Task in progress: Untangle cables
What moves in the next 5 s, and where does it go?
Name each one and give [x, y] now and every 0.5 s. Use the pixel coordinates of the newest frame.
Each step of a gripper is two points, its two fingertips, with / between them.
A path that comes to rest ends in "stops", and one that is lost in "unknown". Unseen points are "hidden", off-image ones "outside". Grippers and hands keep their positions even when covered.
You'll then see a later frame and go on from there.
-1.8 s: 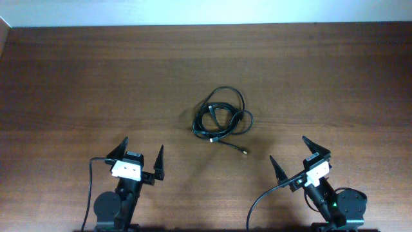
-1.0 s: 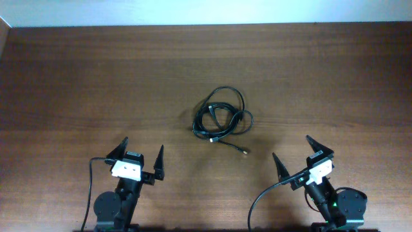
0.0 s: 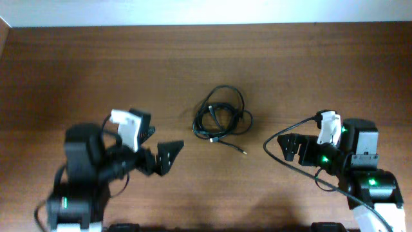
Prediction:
black cable: [225, 119] [225, 119] [225, 119] [225, 119] [225, 124] [216, 113] [209, 102] [210, 101] [268, 105] [278, 110] [275, 114]
black cable: [220, 119] [220, 119] [220, 119] [220, 119] [219, 124] [207, 113] [199, 103] [197, 102] [218, 118] [223, 122] [224, 122]
black cable: [217, 120] [217, 120] [217, 120] [217, 120] [216, 125] [208, 109] [201, 97] [198, 97] [194, 105] [195, 107] [199, 109]
robot's left gripper: [153, 131]/[181, 145] [165, 113]/[194, 126] [173, 101]/[202, 113] [181, 112]/[205, 123] [194, 116]/[211, 124] [192, 87]/[192, 87] [191, 85]/[191, 85] [185, 80]/[185, 80] [159, 76]/[165, 77] [174, 83]/[199, 89] [189, 105]/[216, 100]
robot's right gripper: [279, 137]/[305, 139] [292, 115]/[326, 113] [285, 109]/[319, 105] [285, 110]/[319, 105] [284, 111]/[318, 107] [284, 111]/[318, 107] [229, 108]/[256, 94] [230, 91]/[231, 90] [315, 74]/[315, 74] [330, 78]/[330, 78] [329, 79]/[329, 79]

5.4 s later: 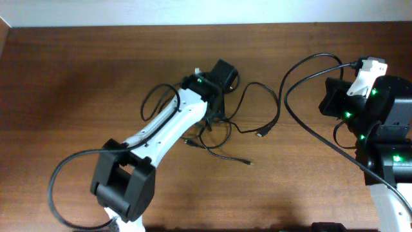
black cable: [275, 115] [268, 120] [275, 122] [285, 124] [287, 127] [278, 133] [278, 135] [285, 133] stops
black cable: [225, 122] [223, 129] [220, 132] [218, 135] [215, 136] [213, 137] stops
black cable: [207, 111] [188, 86] [161, 83] [131, 85] [113, 87] [114, 88] [121, 92] [133, 100] [151, 133] stops
robot's left gripper: [205, 113]/[205, 113] [167, 61]/[167, 61] [97, 61]/[97, 61] [56, 57]/[56, 57] [68, 54]/[68, 54] [71, 54]/[71, 54] [78, 53]/[79, 53] [80, 54]/[85, 53] [76, 59]/[107, 53] [80, 58]/[111, 53] [81, 58]/[112, 53]
robot's right gripper: [329, 80]/[329, 80] [316, 89]/[316, 89] [310, 96]/[310, 96] [405, 121]/[405, 121] [351, 101]/[360, 109] [265, 111]/[288, 100] [242, 139]/[251, 111] [223, 140]/[229, 114] [234, 135]/[239, 110] [253, 147]/[257, 121] [256, 153]/[264, 129]

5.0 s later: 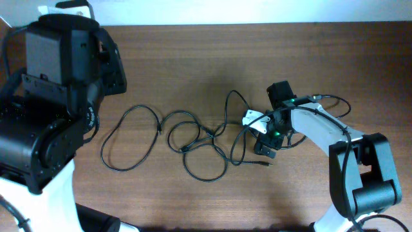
black cable: [285, 133] [285, 133] [269, 131] [263, 115] [287, 81] [337, 60] [386, 52] [380, 69] [377, 79] stops
black cable: [212, 137] [212, 137] [205, 139] [203, 136] [208, 132] [212, 135] stops
robot's left gripper: [81, 58]/[112, 53] [82, 58]/[113, 53] [85, 58]/[115, 53] [94, 55]/[119, 52] [99, 56]/[125, 53] [104, 56]/[127, 53] [120, 58]/[142, 57] stops
robot's right gripper: [256, 153]/[264, 129] [261, 154]/[272, 131] [253, 145]/[253, 145] [266, 103]/[266, 102] [306, 59]/[306, 58] [376, 27]/[377, 27] outside [403, 71]/outside outside [363, 20]/outside [370, 63]/[404, 73]

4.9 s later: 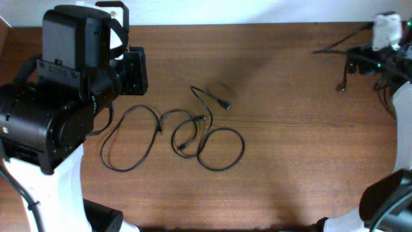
robot's left gripper: [119, 58]/[144, 58] [124, 60]/[145, 60] [125, 58]/[145, 58] [113, 61]/[136, 61] [113, 62]/[136, 62] [113, 62]/[136, 62] [110, 62]/[137, 62] [107, 62]/[136, 62] stops
robot's right gripper: [350, 53]/[387, 49] [396, 68]/[405, 99] outside outside outside [394, 88]/[398, 103] [292, 76]/[309, 62] [224, 124]/[236, 101] [190, 180]/[198, 153] [195, 170]/[200, 143] [198, 154]/[199, 151]

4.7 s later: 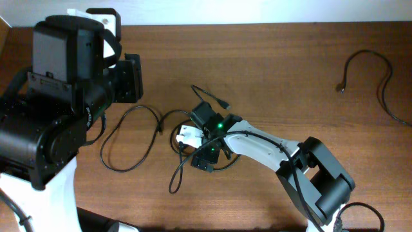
black cable: [212, 135] [212, 135] [235, 126] [259, 116] [284, 128] [306, 149] [308, 150] [308, 150] [308, 151] [308, 153] [355, 155]
black cable: [151, 133] [151, 133] [155, 131] [160, 128] stops
robot's right gripper: [195, 166]/[202, 139] [195, 164]/[199, 144] [191, 159]/[191, 152] [229, 86]/[229, 86] [357, 78]/[357, 78] outside [387, 112]/[402, 143] [229, 149]/[239, 122] [219, 167]/[226, 142] [225, 157]/[225, 157] [368, 102]/[368, 102]

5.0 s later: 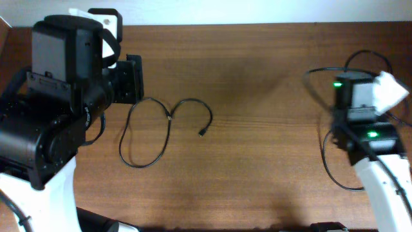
black cable: [355, 155] [367, 175] [368, 175] stops
black cable: [162, 127] [162, 127] [162, 127] [162, 127] [162, 127] [162, 127] [162, 127] [182, 121] [214, 112] [226, 109] [225, 110]
robot's left gripper: [107, 63]/[139, 64] [107, 63]/[140, 64] [107, 63]/[140, 64] [121, 32]/[154, 31] [88, 39]/[138, 44] [158, 105]/[185, 116] [155, 110]/[183, 111] [191, 107]/[192, 107] [250, 82]/[270, 89] [134, 30]/[176, 36] [73, 34]/[125, 30]
robot's right gripper: [368, 102]/[368, 102] [409, 163]/[407, 176] [292, 89]/[326, 90] [252, 101]/[285, 84] [255, 105]/[288, 89] [254, 110]/[287, 94] [255, 111]/[287, 95] [259, 110]/[293, 96] [307, 99]/[345, 102] [256, 95]/[288, 88] [218, 125]/[242, 112]

